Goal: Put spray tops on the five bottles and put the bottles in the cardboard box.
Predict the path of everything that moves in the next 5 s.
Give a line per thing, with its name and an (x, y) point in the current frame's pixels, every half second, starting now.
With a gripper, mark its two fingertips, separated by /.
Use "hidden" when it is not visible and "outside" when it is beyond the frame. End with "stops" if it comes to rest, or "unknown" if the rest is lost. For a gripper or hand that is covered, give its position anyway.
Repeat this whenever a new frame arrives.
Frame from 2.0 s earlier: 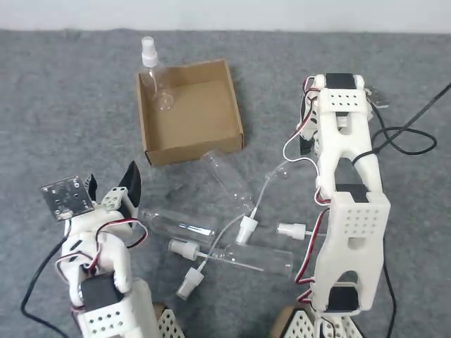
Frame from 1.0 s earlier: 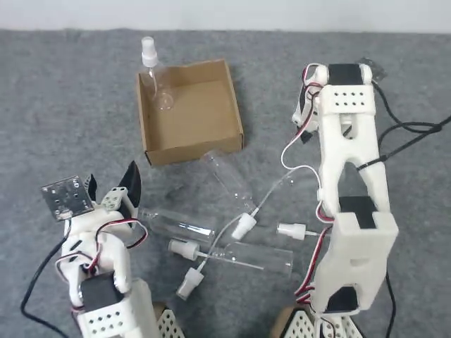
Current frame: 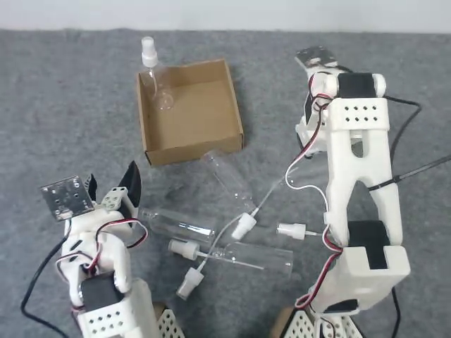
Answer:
clear plastic bottle: (319, 173) (319, 173) (319, 173) (319, 173) (317, 174) (316, 174) (315, 174) (315, 174) (316, 177) (321, 187) (326, 193)
white spray top with curved tube: (259, 206) (259, 206) (259, 206) (259, 206) (259, 206) (259, 206) (259, 208) (259, 210) (260, 212) (260, 216) (259, 216)
right gripper: (325, 167)/(356, 143) (328, 180)/(344, 148) (330, 186)/(337, 150) (326, 188)/(327, 153) (321, 189)/(319, 156) (317, 190)/(311, 158) (317, 189)/(312, 159) (318, 187)/(313, 160) (320, 190)/(315, 164) (326, 199)/(321, 173) (326, 206)/(329, 179)

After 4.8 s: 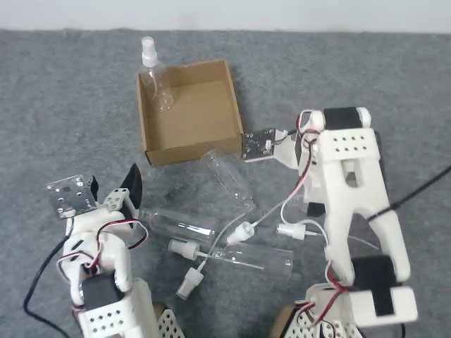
white spray top with curved tube: (261, 218) (256, 213) (254, 205) stops
left gripper: (93, 175)/(135, 163) (94, 175)/(135, 163) (94, 175)/(135, 163) (94, 175)/(135, 163) (94, 177)/(137, 165) (92, 179)/(135, 167) (90, 182)/(132, 169) (98, 192)/(141, 182) (120, 211)/(161, 210) (139, 222)/(176, 232) (151, 225)/(180, 244)
right gripper: (330, 206)/(326, 179) (321, 206)/(334, 180) (316, 196)/(344, 174) (307, 193)/(338, 171) (296, 180)/(331, 165) (295, 180)/(331, 164) (295, 179)/(330, 164) (297, 178)/(332, 164) (301, 176)/(337, 164) stops

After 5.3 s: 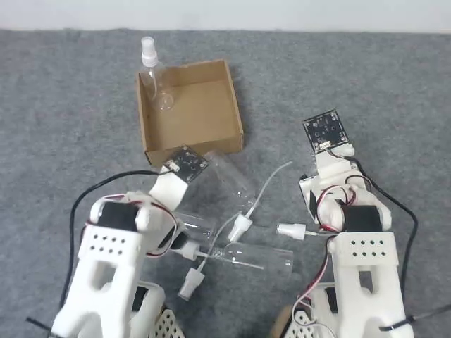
white spray top with tube: (208, 256) (208, 256) (208, 255) (202, 251) (187, 243) (173, 237) (158, 231) stops
clear plastic bottle: (180, 225) (180, 225) (188, 202) stops
left gripper: (155, 228)/(180, 249) (159, 230)/(182, 252) (171, 238)/(179, 254) (165, 234)/(173, 251) (149, 227)/(158, 241) (131, 223)/(145, 229) (113, 219)/(131, 218) (105, 224)/(127, 208) (106, 225)/(128, 204) (106, 225)/(128, 204) (114, 221)/(138, 202)

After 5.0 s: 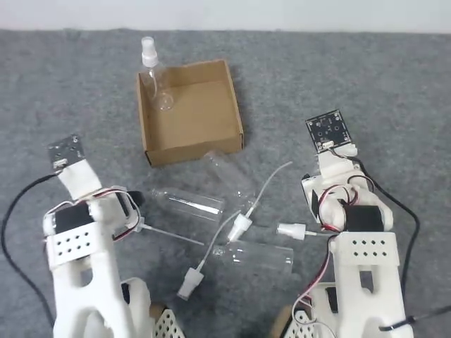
white spray top with tube: (155, 230) (156, 232) (157, 234) (150, 235) (137, 235) (121, 228) (101, 210) (83, 195) (78, 189) (79, 186) (97, 185)
white spray top with tube: (203, 263) (203, 263) (203, 263) (204, 267) (207, 273) (208, 277) stops
left gripper: (114, 221)/(138, 202) (118, 224)/(138, 207) (121, 227)/(137, 211) (120, 223)/(133, 211) (114, 215)/(127, 206) (101, 204)/(113, 197) (76, 189)/(87, 181) (54, 175)/(65, 167) (46, 169)/(57, 158) (42, 165)/(54, 153) (53, 157)/(65, 143)
right gripper: (307, 174)/(343, 163) (307, 174)/(343, 163) (307, 174)/(343, 163) (306, 174)/(342, 163) (305, 174)/(341, 163) (302, 175)/(338, 163) (299, 175)/(335, 162) stops

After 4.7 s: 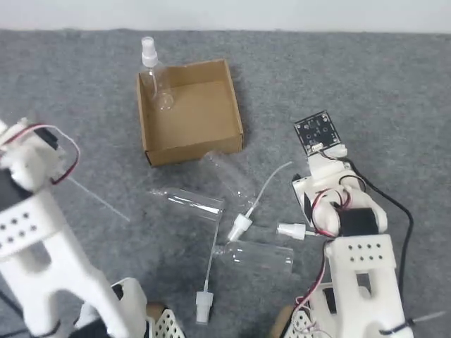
clear plastic bottle: hidden hidden hidden hidden (275, 193) (265, 195) (253, 199) (242, 204) (238, 208) stops
white spray top with tube: (81, 187) (107, 184) (117, 179) (128, 170) (140, 161) (146, 159) (150, 161) (150, 170) (154, 174) (157, 175) (158, 176)
left gripper: (42, 165)/(54, 151) (60, 152)/(73, 137) (64, 139)/(81, 128) (77, 133)/(94, 124) (92, 127)/(109, 118) (92, 125)/(108, 114) (92, 128)/(106, 117) (93, 141)/(107, 131) (99, 143)/(112, 133) (103, 142)/(117, 134) (105, 141)/(120, 134)
right gripper: (298, 173)/(333, 161) (299, 172)/(334, 161) (283, 179)/(316, 163) (267, 184)/(299, 166) (253, 189)/(282, 169) (242, 191)/(270, 169) (229, 195)/(257, 171) (219, 204)/(245, 177) (214, 208)/(239, 181) (213, 210)/(237, 182) (212, 211)/(236, 183)

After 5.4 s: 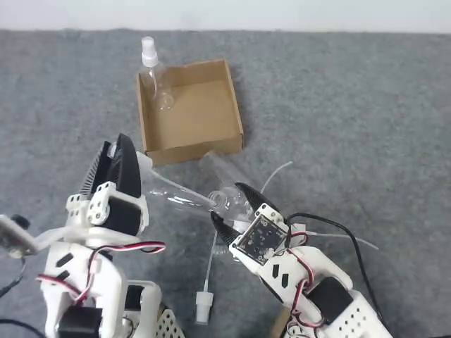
clear plastic bottle: (235, 211) (235, 211) (234, 213) (234, 213) (235, 210) (237, 208) (238, 206) (238, 206) (242, 205) (251, 202) (254, 200)
white spray top with tube: (159, 176) (178, 182) (200, 196) (209, 199) (215, 198) (221, 197) (226, 196) (226, 196) (230, 194) (239, 190) (243, 187)
left gripper: (106, 141)/(121, 133) (132, 142)/(147, 139) (166, 150)/(183, 148) (184, 157)/(200, 157) (192, 163)/(214, 166) (201, 169)/(227, 174) (207, 174)/(240, 182) (198, 171)/(240, 186) (177, 164)/(228, 179) (140, 160)/(192, 163) (102, 160)/(154, 152)
right gripper: (211, 211)/(235, 183) (211, 211)/(235, 183) (211, 214)/(234, 186) (211, 214)/(234, 186) (212, 212)/(236, 183) (214, 210)/(238, 181) (215, 208)/(239, 179) (215, 208)/(239, 179) (217, 204)/(243, 178) (224, 195)/(251, 175) (227, 193)/(255, 173)

